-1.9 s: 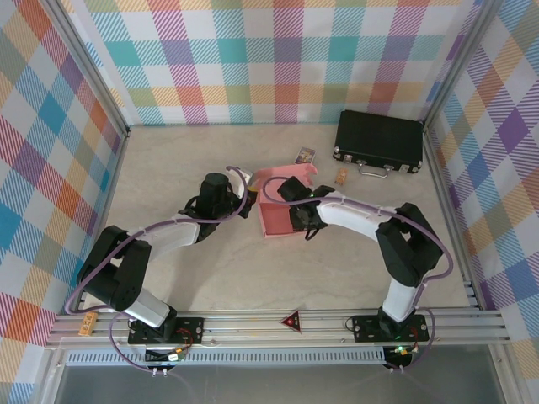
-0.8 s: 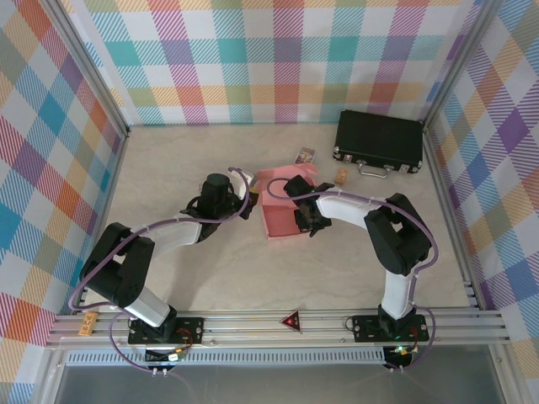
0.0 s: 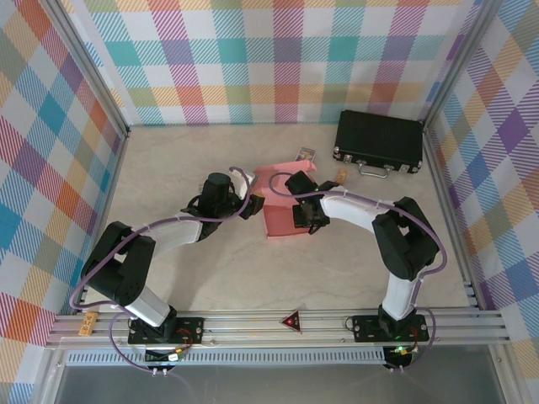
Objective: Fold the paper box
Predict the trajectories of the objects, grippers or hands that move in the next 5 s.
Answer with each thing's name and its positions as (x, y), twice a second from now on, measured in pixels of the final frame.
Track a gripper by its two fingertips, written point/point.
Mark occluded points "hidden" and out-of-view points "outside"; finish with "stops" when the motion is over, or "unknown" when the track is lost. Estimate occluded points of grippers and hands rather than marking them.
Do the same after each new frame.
key with blue tag: (206, 190) hidden (206, 190) (206, 190) (206, 190) (206, 190) (202, 189) (198, 194) (226, 201) (254, 208) (276, 213)
robot's left gripper: (252, 190)/(263, 197) (230, 177)/(250, 186) (181, 199)/(197, 195) (191, 205)/(201, 200) (195, 197)/(202, 194) (197, 193)/(201, 191) (197, 192)/(197, 192) (190, 185)/(191, 185) (228, 197)/(228, 197) (267, 209)/(268, 209) (276, 211)/(276, 211)
robot's right gripper: (301, 222)/(314, 221) (299, 217)/(315, 216) (301, 211)/(317, 210) (302, 213)/(318, 212) (301, 214)/(317, 213) (301, 215)/(317, 214) (301, 216)/(317, 215) (314, 217)/(327, 218) (319, 221)/(328, 222) (309, 227)/(317, 228) (310, 222)/(320, 223)

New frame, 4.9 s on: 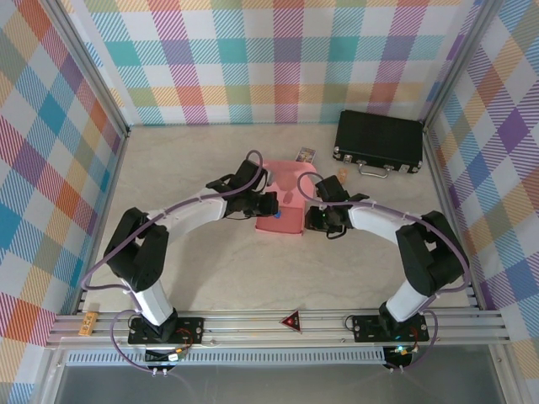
robot's left gripper: (276, 209)/(276, 209) (270, 208)/(281, 208) (240, 174)/(255, 176) (241, 174)/(254, 178) (249, 177)/(258, 180) (252, 176)/(256, 178) (253, 177)/(256, 178) (253, 177)/(258, 178) (255, 177)/(256, 177) stops
robot's right gripper: (309, 224)/(318, 225) (315, 215)/(326, 216) (316, 187)/(330, 186) (310, 184)/(325, 182) (307, 183)/(318, 182) (308, 186)/(315, 185) (308, 186)/(314, 185) (309, 185)/(315, 184) (310, 186)/(314, 185) (308, 184)/(310, 184) (307, 183)/(311, 181)

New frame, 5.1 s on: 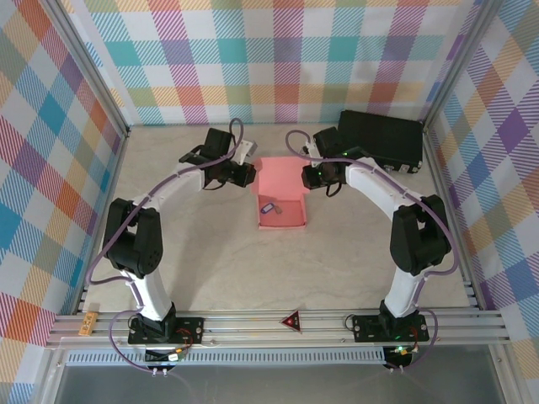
pink paper box: (281, 192) (283, 193) (281, 192) (277, 189) (273, 189) (268, 190) (268, 191) (268, 193) (268, 194) (269, 196) (269, 199)
robot's left gripper: (253, 175)/(253, 175) (254, 176)/(254, 176) (254, 175)/(255, 175) (252, 169)/(252, 169) (245, 175)/(245, 175) (242, 177)/(242, 177) (241, 180)/(243, 180) (242, 181)/(245, 181) (243, 181)/(247, 181) (245, 185)/(249, 185) (246, 187)/(252, 186)
robot's right gripper: (306, 181)/(311, 180) (308, 180)/(315, 178) (309, 179)/(311, 179) (307, 176)/(308, 176) (296, 179)/(296, 179) (291, 178)/(292, 177) (291, 179)/(291, 179) (291, 181)/(291, 181) (291, 182)/(292, 182) (292, 186)/(293, 186) (294, 190)/(294, 190)

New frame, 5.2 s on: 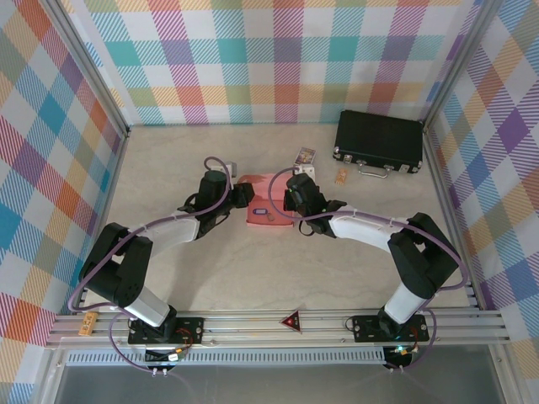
pink paper box: (269, 199) (269, 200) (269, 205) (268, 209) (267, 212) (267, 213) stops
robot's left gripper: (247, 189)/(252, 188) (246, 191)/(251, 190) (247, 194)/(250, 193) (247, 200)/(250, 200) (245, 206)/(249, 206) (243, 214)/(250, 214) (238, 219)/(247, 220) (222, 220)/(235, 222) (228, 209)/(242, 207) (236, 211)/(248, 209) (238, 212)/(249, 210)
robot's right gripper: (293, 190)/(294, 190) (294, 191)/(294, 191) (293, 193)/(293, 193) (292, 201)/(293, 201) (291, 206)/(291, 206) (290, 210)/(291, 210) (290, 211)/(291, 211) (290, 217)/(291, 217) (290, 219)/(291, 219) (289, 226)/(297, 225) (285, 232)/(302, 229)

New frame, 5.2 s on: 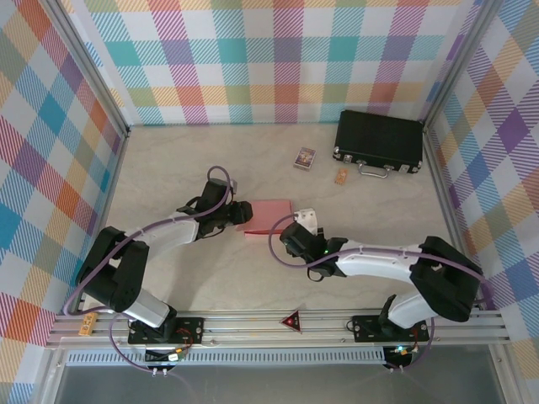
pink paper box: (268, 217) (269, 217) (269, 218) (269, 220) (269, 221) (264, 219) (258, 216) (257, 219) (260, 221) (264, 223) (269, 226)
robot's left gripper: (238, 213)/(249, 211) (239, 212)/(250, 210) (239, 212)/(250, 211) (241, 215)/(250, 213) (242, 219)/(250, 218) (238, 222)/(245, 220) (238, 231)/(245, 228) (224, 231)/(243, 226) (224, 210)/(242, 209) (236, 215)/(248, 214) (245, 234)/(256, 230)
robot's right gripper: (292, 236)/(310, 233) (305, 231)/(327, 227) (296, 219)/(315, 218) (287, 219)/(300, 218) (287, 222)/(296, 222) (279, 215)/(288, 214) (267, 201)/(274, 198) (269, 196)/(283, 192) (285, 215)/(300, 214) (281, 219)/(295, 221) (278, 217)/(292, 218)

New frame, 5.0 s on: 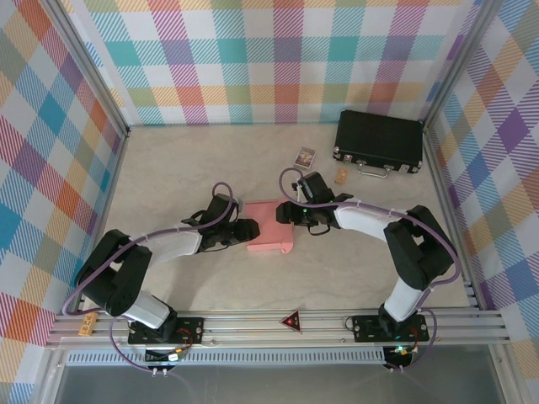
pink paper box: (269, 226) (268, 225) (268, 225) (268, 224) (268, 223) (265, 221) (265, 216) (265, 211) stops
robot's left gripper: (245, 234)/(256, 230) (240, 228)/(251, 226) (241, 228)/(251, 226) (244, 226)/(254, 224) (244, 224)/(254, 222) (244, 222)/(254, 220) (248, 219)/(258, 215) (247, 220)/(257, 216) (244, 223)/(253, 219) (242, 219)/(251, 215) (249, 211)/(257, 207)
robot's right gripper: (278, 217)/(292, 218) (282, 221)/(296, 223) (276, 222)/(288, 224) (273, 222)/(284, 225) (271, 222)/(280, 225) (269, 220)/(277, 223) (270, 216)/(278, 218) (261, 203)/(269, 205) (258, 200)/(266, 202) (266, 193)/(277, 195) (264, 204)/(274, 207)

